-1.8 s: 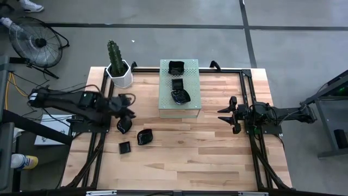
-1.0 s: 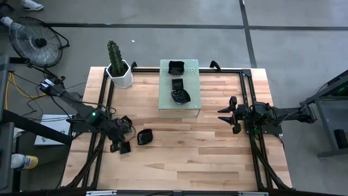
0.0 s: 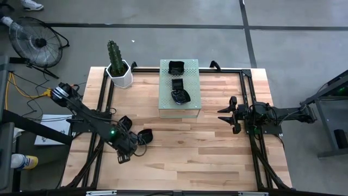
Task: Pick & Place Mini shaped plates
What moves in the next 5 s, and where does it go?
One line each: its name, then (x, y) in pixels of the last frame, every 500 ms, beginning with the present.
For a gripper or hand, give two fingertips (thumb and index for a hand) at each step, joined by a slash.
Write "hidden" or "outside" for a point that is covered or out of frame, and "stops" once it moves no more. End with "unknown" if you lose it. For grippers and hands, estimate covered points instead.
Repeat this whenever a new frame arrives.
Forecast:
small black square plate: hidden (125, 148) (125, 148) (125, 148) (125, 148) (125, 148) (125, 148) (126, 148) (130, 147) (137, 144) (145, 141)
robot's left gripper: (124, 147)/(125, 151) (125, 151)/(125, 155) (125, 151)/(125, 155) (125, 150)/(125, 154) (125, 150)/(125, 154) (125, 149)/(125, 153) (125, 149)/(125, 153) (124, 151)/(124, 152) (125, 151)/(125, 151) (131, 146)/(131, 146) (142, 143)/(142, 143)

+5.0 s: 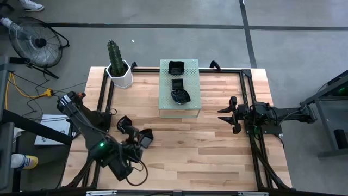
small black square plate: (145, 141) (155, 130) (165, 119) (165, 107) (167, 96) (174, 85) (176, 82) stops
human hand: outside outside outside outside outside (135, 194)/(132, 188) (137, 193)/(134, 187) (140, 192)/(137, 185) stops
robot's left gripper: (142, 143)/(142, 143) (156, 130)/(156, 130) (161, 120)/(161, 120) (158, 108)/(158, 108) (158, 96)/(158, 96) (167, 80)/(167, 80) (171, 79)/(171, 79) stops

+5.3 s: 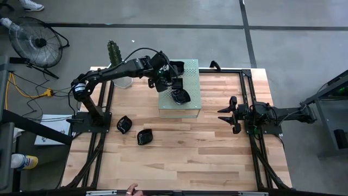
black leaf-shaped dish: (145, 137) (145, 137) (145, 137) (145, 137) (145, 137) (145, 137) (145, 137) (145, 137) (144, 136) (148, 135) (156, 134)
robot's left gripper: (173, 80)/(171, 81) (162, 84)/(161, 85) (148, 98)/(147, 100) (143, 121)/(142, 123) (139, 127)/(139, 129) (142, 129)/(142, 135) (141, 127)/(143, 133) (142, 128)/(143, 132) (142, 129)/(142, 132) (144, 132)/(144, 132) (154, 128)/(154, 128)

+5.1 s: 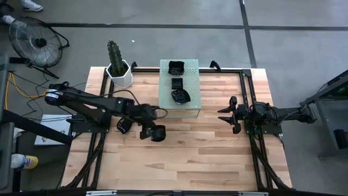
black leaf-shaped dish: (158, 133) (168, 119) (175, 100) (176, 94) (176, 93) (176, 93) (177, 94) (178, 95) stops
robot's left gripper: (156, 126)/(156, 126) (166, 114)/(166, 114) (168, 95)/(168, 95) (171, 93)/(171, 93) (171, 94)/(172, 94) (172, 94)/(172, 94) (173, 96)/(173, 96) (173, 96)/(174, 96) (173, 96)/(174, 96) (172, 96)/(175, 95) (174, 94)/(177, 93)

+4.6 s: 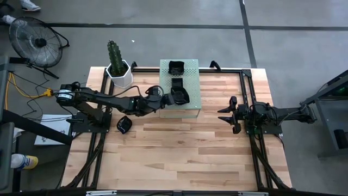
robot's left gripper: (172, 96)/(175, 95) (174, 94)/(177, 93) (175, 97)/(178, 97) (174, 93)/(178, 95) (159, 96)/(163, 100) (144, 109)/(147, 113) (130, 111)/(134, 114) (128, 122)/(131, 126) (127, 123)/(130, 128) (130, 125)/(133, 129) (127, 127)/(130, 131)

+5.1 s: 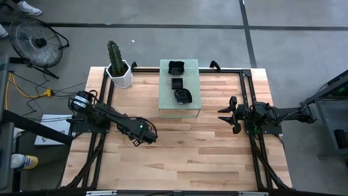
black curved rectangular dish: (125, 125) (125, 125) (125, 125) (125, 125) (125, 125) (125, 125) (125, 125) (125, 125) (123, 123) (124, 120) (123, 108)
robot's left gripper: (127, 127)/(130, 131) (126, 127)/(129, 132) (127, 128)/(130, 132) (126, 126)/(129, 130) (126, 126)/(129, 129) (127, 127)/(129, 129) (127, 127)/(129, 130) (127, 127)/(129, 129) (127, 128)/(127, 128) (126, 125)/(126, 125) (128, 113)/(128, 113)

